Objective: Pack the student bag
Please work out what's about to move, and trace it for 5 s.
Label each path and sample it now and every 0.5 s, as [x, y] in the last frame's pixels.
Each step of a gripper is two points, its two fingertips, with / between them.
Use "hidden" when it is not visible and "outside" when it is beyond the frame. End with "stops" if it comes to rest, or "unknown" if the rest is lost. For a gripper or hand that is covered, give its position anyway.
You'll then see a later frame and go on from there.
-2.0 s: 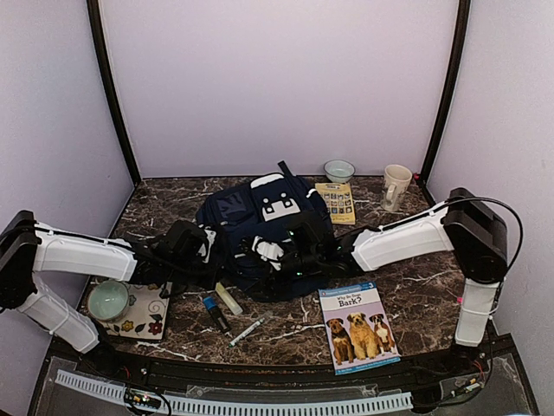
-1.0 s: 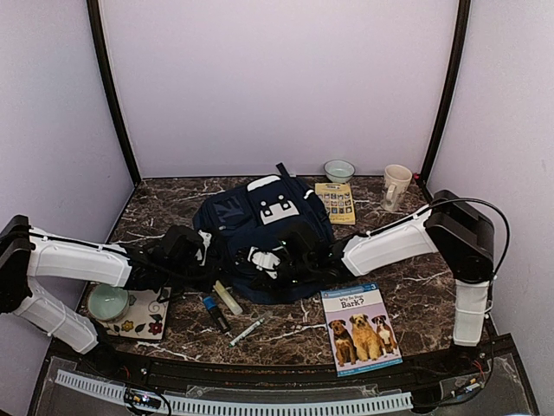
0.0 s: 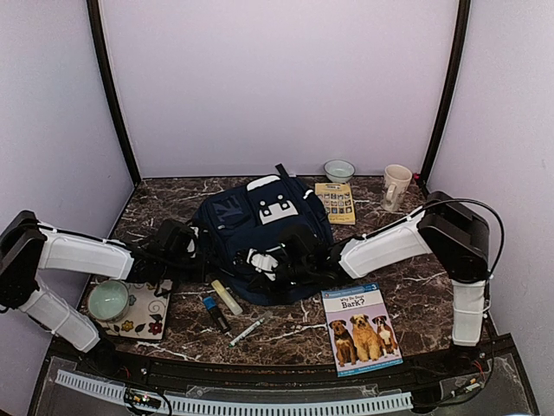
book with dogs on the cover: [362, 328] [362, 328] [362, 328] [362, 328] [362, 328] [362, 328] [362, 328] [360, 327] [357, 329] [359, 324] [361, 301]
left gripper: [218, 267]/[216, 270] [213, 261]/[211, 265] [211, 250]/[210, 256] [231, 263]/[228, 272] [266, 296]/[258, 308] [301, 329]/[288, 343] [327, 341]/[312, 353] [339, 339]/[330, 348] [342, 338]/[335, 345] [345, 338]/[336, 346] [336, 325]/[327, 333]
right gripper: [248, 286]/[252, 289] [253, 279]/[257, 283] [280, 260]/[286, 271] [311, 261]/[319, 276] [335, 282]/[342, 295] [358, 302]/[365, 314] [367, 316]/[373, 325] [350, 322]/[359, 328] [356, 332]/[361, 336] [362, 326]/[366, 329] [363, 304]/[366, 307]

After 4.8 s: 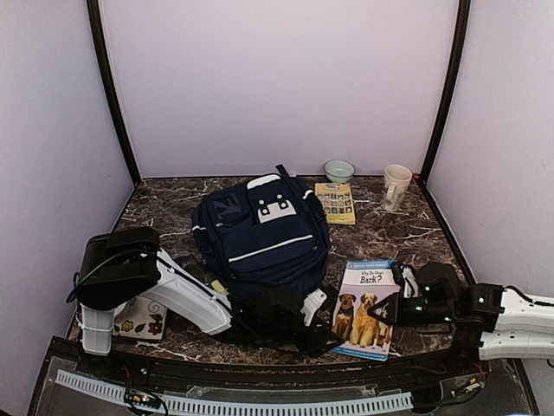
book with dogs on the cover: [366, 309] [352, 285] [333, 264] [313, 267] [286, 264] [266, 220] [261, 195] [270, 186] [281, 183] stops
left gripper: [345, 340]/[336, 348] [317, 295]/[308, 303] [292, 258]/[283, 265] [289, 254]/[284, 259] [267, 256]/[264, 259] [248, 221]/[245, 224] [238, 200]/[236, 203] [243, 190]/[240, 193] [252, 185]/[250, 189] [250, 182]/[247, 186] [244, 180]/[241, 183]
right gripper: [367, 311]/[370, 315] [354, 289]/[357, 292] [337, 272]/[341, 275] [317, 277]/[320, 280] [302, 270]/[310, 278] [308, 247]/[314, 258] [310, 238]/[314, 248] [306, 241]/[311, 248] [302, 244]/[309, 247] [306, 235]/[314, 233] [308, 215]/[313, 215]

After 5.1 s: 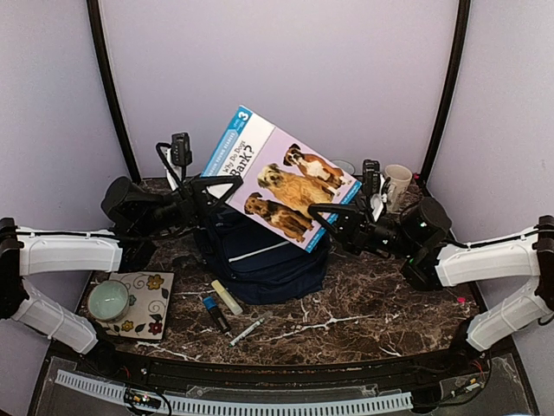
book with dogs on the cover: [281, 179] [299, 177] [358, 186] [373, 196] [375, 202] [376, 205] [376, 208] [372, 211] [360, 215] [351, 221] [344, 229]
left gripper: [242, 179]/[240, 183] [251, 197]/[244, 189] [263, 225]/[255, 232] [295, 255]/[286, 262] [302, 262]/[291, 271] [304, 268]/[292, 276] [299, 272]/[291, 277] [284, 251]/[282, 255] [276, 230]/[274, 234] [276, 216]/[273, 220] [283, 207]/[281, 210]
right gripper: [308, 209]/[313, 210] [321, 201]/[324, 202] [366, 205]/[369, 206] [378, 215]/[381, 216] [381, 220]/[384, 221] [382, 223]/[386, 224] [382, 225]/[386, 226] [378, 228]/[382, 229] [369, 233]/[373, 234] [357, 237]/[361, 238] [350, 243]/[354, 244]

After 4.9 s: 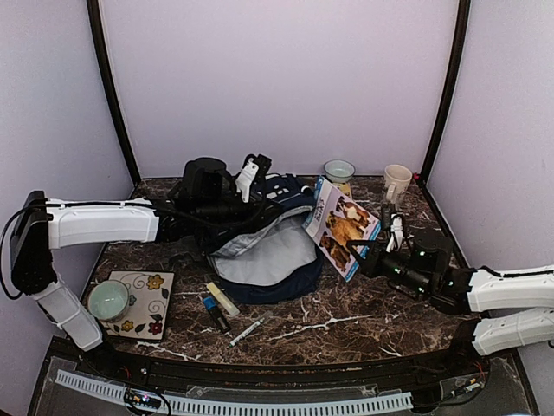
book with dogs on the cover: [342, 229] [351, 231] [323, 230] [295, 230] [278, 222] [268, 215] [263, 217] [263, 224] [265, 229] hidden hidden
left gripper: [282, 209]/[280, 212] [286, 201]/[283, 205] [289, 195]/[286, 198] [292, 189]/[289, 192] [284, 189]/[281, 193] [275, 189]/[272, 192] [269, 184]/[267, 187] [267, 181]/[264, 184] [268, 183]/[265, 188] [278, 189]/[269, 203] [301, 175]/[293, 186]
right gripper: [346, 243]/[350, 244] [362, 243]/[365, 244] [334, 241]/[338, 242] [307, 239]/[310, 241] [288, 232]/[291, 233] [272, 222]/[276, 224] [268, 223]/[275, 229] [283, 231]/[293, 243] [319, 233]/[326, 245] [343, 223]/[348, 234] [342, 211]/[347, 220]

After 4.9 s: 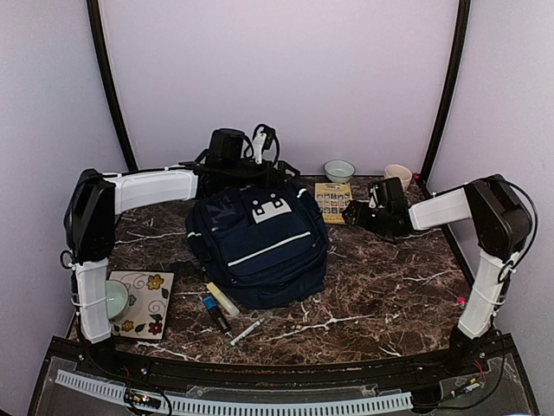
yellow paperback book: [335, 203] [334, 203] [328, 202] [325, 199] [326, 204] [334, 215] [343, 220] [329, 209] [301, 199] [277, 197] [263, 207]
left gripper: [299, 172]/[292, 184] [304, 184]/[296, 193] [303, 186]/[296, 195] [305, 186]/[298, 196] [303, 188]/[296, 198] [303, 196]/[296, 205] [304, 203]/[298, 211] [276, 179]/[269, 185] [249, 171]/[242, 172] [240, 186]/[234, 183] [240, 197]/[237, 199]
right gripper: [342, 213]/[347, 222] [340, 206]/[347, 214] [337, 204]/[343, 210] [332, 200]/[337, 205] [336, 208]/[340, 211] [344, 219]/[348, 222] [353, 222]/[356, 224] [344, 213]/[347, 215] [324, 208]/[328, 209] [306, 209]/[310, 210] [293, 219]/[296, 220]

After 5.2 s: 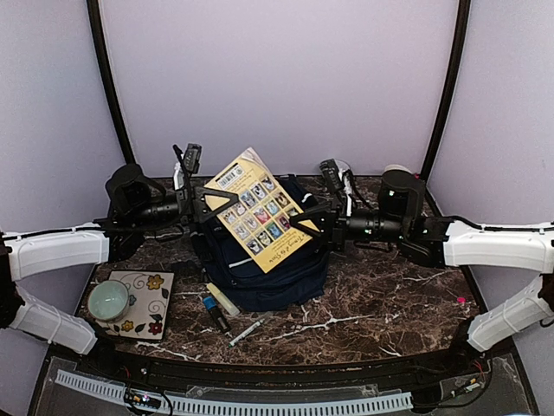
yellow paperback book: [261, 210] [256, 201] [262, 183] [267, 179] [269, 176] [271, 174] [299, 177] [334, 182] [355, 189] [360, 200] [365, 211]
left gripper: [238, 198]/[235, 200] [237, 191]/[235, 193] [242, 174]/[240, 176] [246, 168]/[243, 170] [246, 165]/[243, 168] [248, 163]/[245, 166] [256, 185]/[251, 189] [266, 213]/[258, 220] [286, 244]/[276, 251] [303, 269]/[293, 274] [305, 265]/[301, 269]
right gripper: [289, 220]/[293, 221] [291, 212]/[300, 214] [307, 229]/[314, 237] [297, 231]/[305, 230] [293, 207]/[301, 207] [299, 194]/[303, 196] [323, 195]/[326, 197] [352, 199]/[356, 201] [370, 206]/[374, 208] [374, 217]/[378, 219] [379, 227]/[382, 228]

